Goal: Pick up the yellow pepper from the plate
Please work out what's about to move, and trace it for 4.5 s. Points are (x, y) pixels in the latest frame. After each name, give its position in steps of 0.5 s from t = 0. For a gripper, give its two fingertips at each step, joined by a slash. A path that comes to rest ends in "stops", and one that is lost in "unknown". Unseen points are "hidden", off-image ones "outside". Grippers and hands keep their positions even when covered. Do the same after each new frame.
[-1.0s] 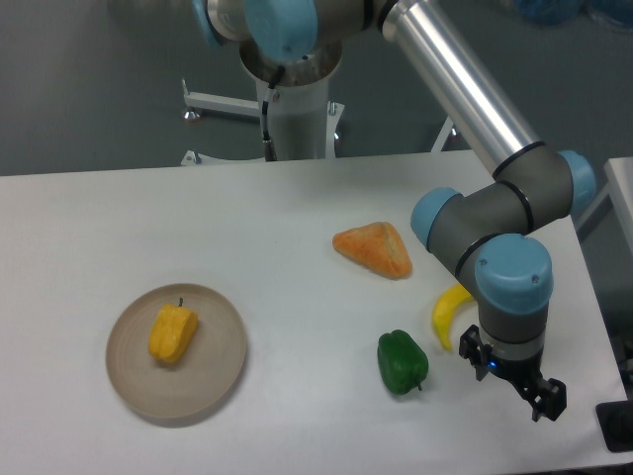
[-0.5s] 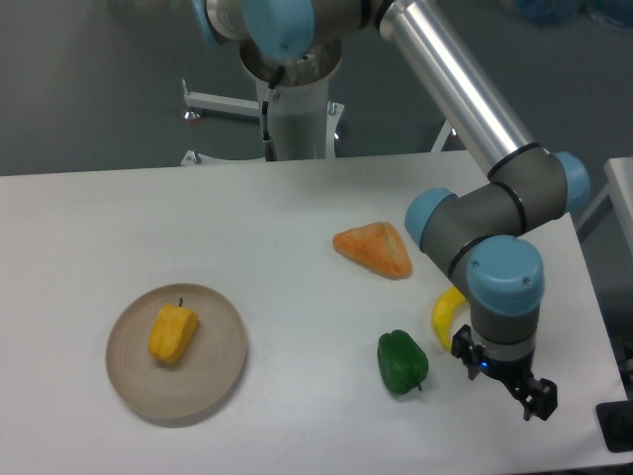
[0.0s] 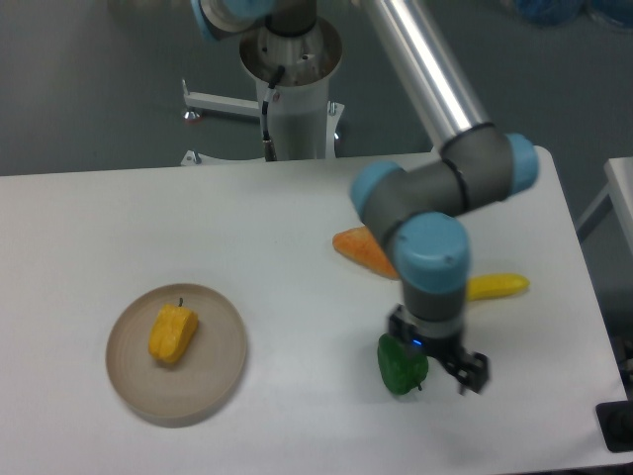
yellow pepper: (173, 333) (173, 333) (173, 333) (173, 333) (173, 333) (173, 333) (172, 333) (202, 338) (287, 338) (341, 332)
gripper: (466, 390)/(416, 357) (340, 337)/(288, 317) (217, 314)/(166, 299) (204, 317)/(154, 301) (202, 319)/(153, 302) (198, 321)/(154, 305) (186, 321)/(164, 313) (198, 324)/(179, 316) (309, 326)/(291, 314) (371, 323)/(353, 310)

